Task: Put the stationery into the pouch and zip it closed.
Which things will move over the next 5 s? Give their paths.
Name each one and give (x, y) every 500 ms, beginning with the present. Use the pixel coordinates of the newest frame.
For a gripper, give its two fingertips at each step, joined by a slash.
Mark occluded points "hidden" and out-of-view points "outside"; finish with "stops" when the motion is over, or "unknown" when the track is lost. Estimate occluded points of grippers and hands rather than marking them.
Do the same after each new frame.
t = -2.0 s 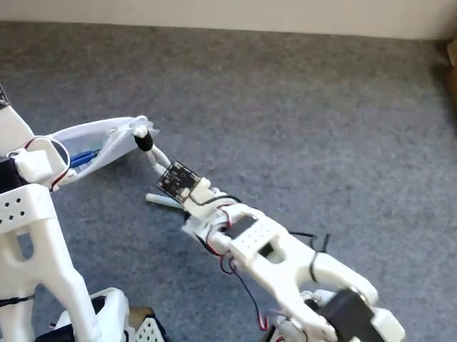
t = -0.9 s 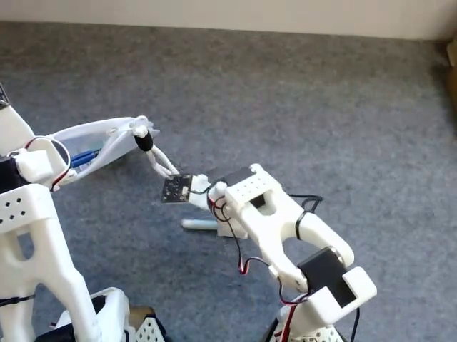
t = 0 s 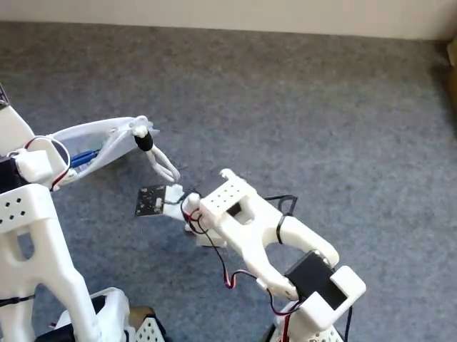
translucent zipper pouch: (99, 150) (99, 150) (99, 150) (100, 150) (108, 151) stops
pale pastel pen: (226, 225) (223, 228) (221, 231) (218, 233) (210, 221) (203, 204) (191, 172) (168, 141) (149, 125) (129, 120) (101, 131)
left gripper: (61, 164)/(66, 168) (61, 163)/(66, 168) (61, 163)/(66, 167) (63, 162)/(69, 166) (72, 161)/(77, 165) stops
right gripper: (208, 239)/(208, 219) (201, 237)/(201, 223) (201, 235)/(201, 227) (199, 234)/(201, 226) (186, 218)/(193, 208) (179, 201)/(188, 189) (167, 170)/(179, 156) (144, 134)/(159, 122) (128, 111)/(145, 100) (107, 105)/(125, 93) (77, 121)/(92, 108)

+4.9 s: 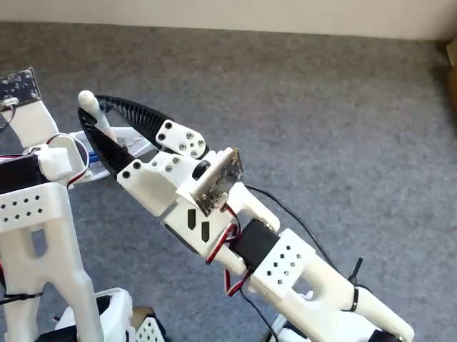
pale pastel pen: (103, 124) (96, 151) (95, 158) (106, 164) (112, 164) stops
right gripper: (79, 109)/(96, 97) (72, 156)/(81, 138) (71, 166)/(79, 147) (71, 163)/(78, 138) (83, 162)/(90, 136) (99, 150)/(112, 124) (153, 175)/(168, 151) (161, 190)/(174, 172) (158, 176)/(172, 159) (155, 163)/(170, 147) (153, 152)/(168, 137)

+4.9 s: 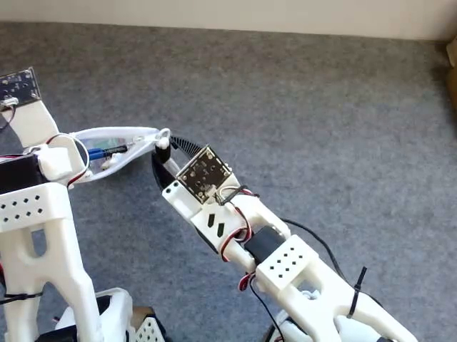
translucent zipper pouch: (111, 152) (111, 152) (111, 153) (114, 153) (137, 153) (180, 153) (223, 160) (237, 159) (238, 151) (239, 143) (238, 142)
pale pastel pen: (111, 162) (111, 162) (111, 163) (114, 163) (147, 165) (185, 173) (208, 179) (216, 173) (218, 162) (221, 150) (220, 149)
left gripper: (74, 160)/(80, 165) (74, 160)/(80, 165) (74, 160)/(80, 165) (77, 157)/(82, 162) (106, 150)/(112, 154) (157, 152)/(164, 156) (190, 153)/(214, 162) (195, 157)/(227, 173) (194, 165)/(222, 188) (193, 173)/(217, 202) (202, 170)/(224, 198)
right gripper: (153, 152)/(169, 137) (152, 151)/(168, 135) (155, 150)/(168, 138) (168, 170)/(179, 158) (190, 207)/(200, 195) (199, 225)/(208, 212) (199, 227)/(208, 213) (207, 219)/(217, 206) (220, 206)/(231, 196) (233, 194)/(246, 185) (233, 191)/(246, 182)

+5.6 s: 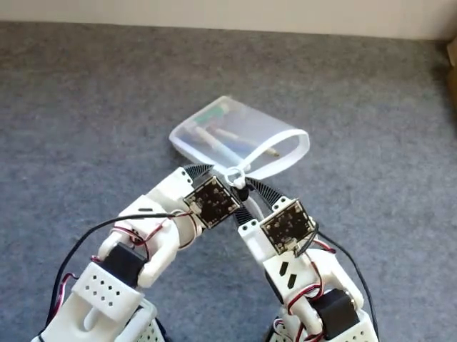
left gripper: (214, 166)/(232, 192) (221, 168)/(228, 187) (222, 167)/(228, 183) (224, 166)/(229, 179) (226, 165)/(229, 176) (225, 166)/(228, 178) (225, 167)/(228, 178) (219, 164)/(222, 176) (210, 164)/(215, 176) stops
right gripper: (231, 187)/(246, 179) (232, 187)/(246, 179) (240, 180)/(254, 171) (248, 172)/(263, 164) (257, 162)/(273, 155) (282, 148)/(295, 143) (322, 134)/(330, 133) (341, 128)/(346, 129) (313, 149)/(330, 145) (276, 173)/(302, 165) (256, 180)/(279, 170)

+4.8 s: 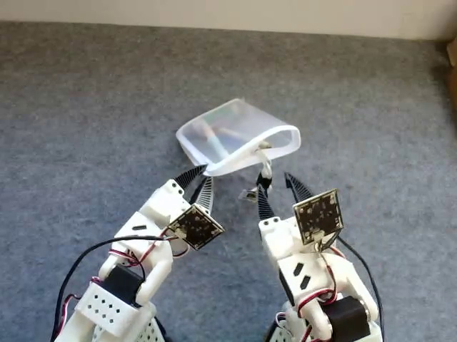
left gripper: (207, 165)/(212, 177) (208, 165)/(212, 177) (208, 166)/(213, 177) (206, 161)/(230, 179) (216, 169)/(232, 186) (220, 172)/(227, 186) (221, 171)/(227, 184) (221, 170)/(227, 183) (212, 162)/(220, 175) (211, 160)/(218, 172) (202, 157)/(211, 169)
right gripper: (259, 184)/(286, 172) (251, 175)/(270, 167) (260, 172)/(269, 170) (260, 172)/(270, 171) (256, 184)/(265, 181) (274, 171)/(283, 168) (294, 159)/(303, 156) (313, 148)/(322, 145) (316, 147)/(324, 145) (317, 147)/(324, 145) (298, 162)/(320, 155)

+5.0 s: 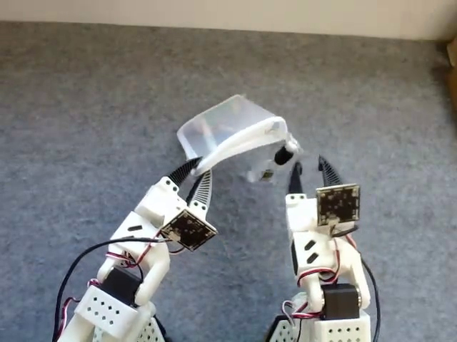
translucent zipper pouch: (231, 133) (231, 133) (233, 138) (233, 139) (233, 144) (233, 158) (234, 173) stops
pale pastel pen: (209, 140) (209, 140) (214, 142) (214, 142) (214, 146) (216, 160) (218, 177) stops
left gripper: (202, 157)/(211, 169) (201, 156)/(210, 168) (197, 158)/(215, 174) (186, 166)/(208, 178) (176, 163)/(200, 171) (171, 158)/(196, 164) (174, 164)/(197, 170) (165, 181)/(185, 184) (147, 204)/(164, 205) (145, 225)/(161, 232) (145, 231)/(161, 239)
right gripper: (298, 162)/(320, 155) (268, 176)/(289, 166) (267, 176)/(289, 166) (267, 176)/(289, 166) (272, 173)/(286, 166) (277, 170)/(284, 167) (283, 172)/(288, 170) (287, 186)/(292, 185) (282, 212)/(287, 210) (281, 229)/(287, 227) (281, 235)/(287, 233)

